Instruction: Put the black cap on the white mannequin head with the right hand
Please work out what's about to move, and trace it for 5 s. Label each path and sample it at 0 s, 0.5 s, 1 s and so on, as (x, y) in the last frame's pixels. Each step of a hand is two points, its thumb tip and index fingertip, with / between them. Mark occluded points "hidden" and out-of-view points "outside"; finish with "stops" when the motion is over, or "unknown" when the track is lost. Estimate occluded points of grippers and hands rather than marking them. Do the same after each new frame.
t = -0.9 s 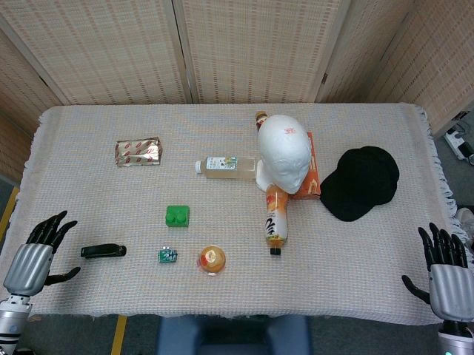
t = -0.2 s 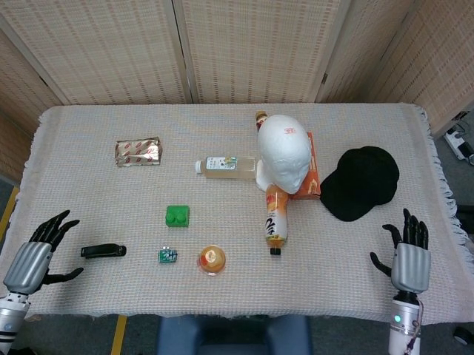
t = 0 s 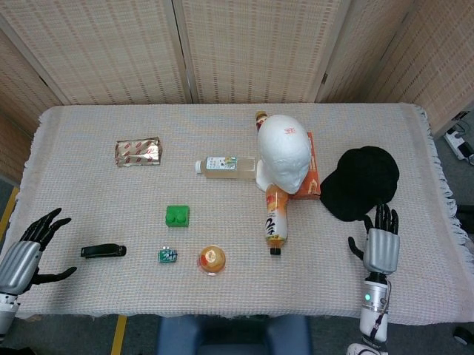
black cap: (361, 183) (361, 183) (361, 183) (361, 182) (369, 181) (378, 177) (385, 170) (391, 164) (393, 151) (367, 148) (328, 102)
left robot hand: (76, 268)/(70, 220) (74, 270)/(70, 221) (73, 269)/(67, 220) (72, 268)/(66, 220) (71, 268)/(65, 219) (69, 267)/(61, 218) (66, 266)/(57, 216) (64, 266)/(54, 216) (64, 266)/(54, 217) (64, 265)/(53, 216) (61, 262)/(50, 214)
right robot hand: (350, 238)/(363, 217) (325, 222)/(337, 201) (321, 217)/(331, 196) (328, 212)/(337, 191) (343, 211)/(351, 192) (358, 210)/(367, 193) (374, 203)/(383, 190) (386, 193)/(395, 182) (390, 172)/(400, 162) (371, 144)/(380, 131) (324, 103)/(333, 89)

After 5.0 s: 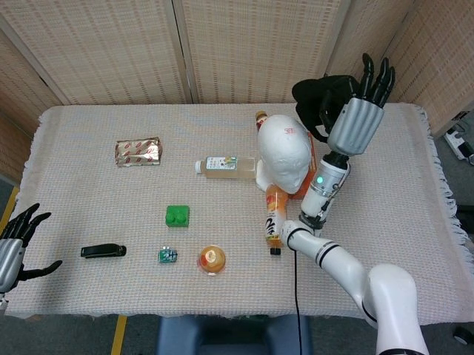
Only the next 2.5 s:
black cap: (328, 102) (287, 102) (291, 116) (288, 141) (287, 155) (289, 158)
right robot hand: (324, 103)/(333, 89) (290, 107)/(298, 92) (292, 136)/(299, 126) (293, 174)/(298, 164) (298, 196)/(309, 168) (321, 211)/(341, 167)

